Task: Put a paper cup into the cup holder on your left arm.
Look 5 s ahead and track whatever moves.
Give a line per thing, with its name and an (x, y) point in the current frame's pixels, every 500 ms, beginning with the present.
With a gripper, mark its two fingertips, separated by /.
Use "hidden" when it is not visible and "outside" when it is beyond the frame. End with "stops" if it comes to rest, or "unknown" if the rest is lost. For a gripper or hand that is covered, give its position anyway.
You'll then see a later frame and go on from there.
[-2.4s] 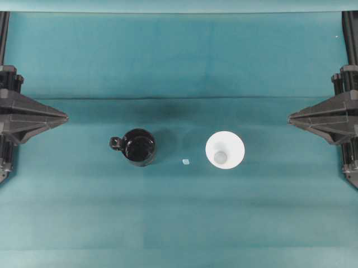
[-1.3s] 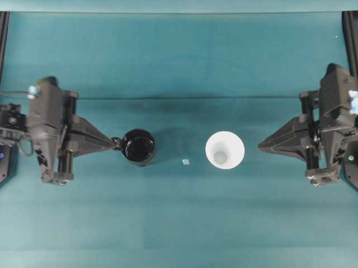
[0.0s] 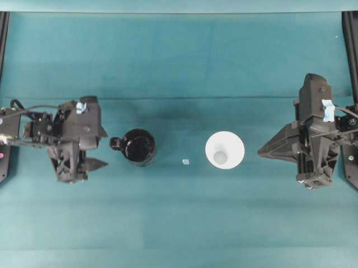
black cup holder with handle: (138, 147) (138, 147) (138, 147) (140, 146) (142, 145) (164, 138) (179, 138) (182, 141) (181, 143) (183, 144) (185, 147)
robot's left gripper: (108, 134)/(109, 167) (110, 127)/(111, 160) (119, 125)/(120, 157) (119, 126)/(120, 156) (122, 135)/(123, 145) (145, 128)/(146, 139) (165, 128)/(165, 138) (165, 134)/(166, 144) (164, 135)/(164, 145) (164, 135)/(165, 145) (167, 134)/(168, 145)

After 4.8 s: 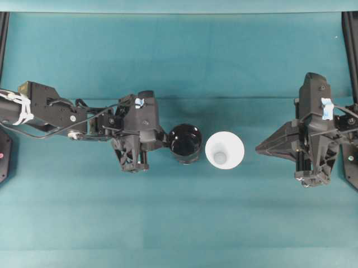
black cup holder with handle: (184, 143) (186, 153) (186, 150) (186, 147) (185, 145) (186, 148) stops
white paper cup: (225, 150) (225, 150) (225, 150) (225, 150) (225, 150) (225, 150) (225, 150) (225, 150) (225, 148) (227, 144) (229, 144)
robot's left gripper: (167, 134)/(167, 144) (168, 142)/(168, 152) (166, 135)/(167, 145) (167, 135)/(167, 145) (168, 135)/(168, 146) (166, 131)/(166, 159) (161, 131)/(161, 160) (152, 132)/(152, 163) (152, 137)/(151, 168) stops
robot's right gripper: (263, 151)/(263, 149) (263, 150)/(263, 149) (263, 150)/(263, 149) (263, 149)/(263, 148) (259, 150)/(259, 149) (257, 150)/(257, 149) (262, 141)/(262, 138) (244, 150)/(259, 121) (225, 142)/(242, 113) (232, 141)/(249, 113) (231, 142)/(247, 116)

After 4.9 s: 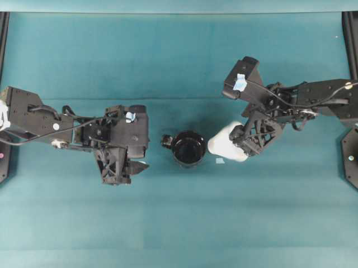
black cup holder with handle: (187, 149) (187, 149) (187, 149) (187, 149) (187, 149) (187, 149) (186, 147) (183, 139) (179, 132) stops
white paper cup: (230, 142) (225, 143) (219, 137) (211, 131) (194, 137) (195, 141) (195, 137) (192, 135) (187, 131) (176, 122) (176, 123)
robot's left gripper: (151, 137)/(150, 169) (150, 136)/(149, 167) (150, 135)/(149, 166) (147, 135)/(147, 166) (143, 136)/(144, 167) (139, 138)/(140, 168) (141, 135)/(142, 166) (139, 134)/(141, 164) (136, 135)/(138, 165) stops
robot's right gripper: (231, 143)/(248, 115) (235, 132)/(235, 130) (243, 132)/(243, 132) (225, 120)/(225, 120) (204, 128)/(204, 128) (207, 131)/(207, 131) (209, 128)/(209, 128) (202, 125)/(203, 124) (199, 126)/(204, 120) (191, 136)/(212, 110) (191, 136)/(212, 110)

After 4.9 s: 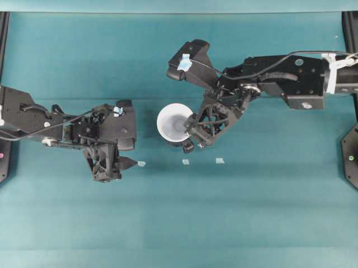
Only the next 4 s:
robot's left gripper: (136, 135)/(138, 165) (136, 135)/(138, 165) (135, 135)/(136, 165) (135, 135)/(137, 165) (137, 135)/(139, 165) (137, 135)/(139, 165) (145, 133)/(146, 165) (134, 134)/(132, 166) (132, 134)/(130, 167)
robot's right gripper: (191, 137)/(212, 110) (191, 137)/(212, 110) (189, 134)/(209, 107) (195, 135)/(214, 107) (216, 140)/(230, 109) (227, 142)/(240, 110) (232, 148)/(244, 116) (234, 150)/(246, 117) (232, 149)/(243, 115)

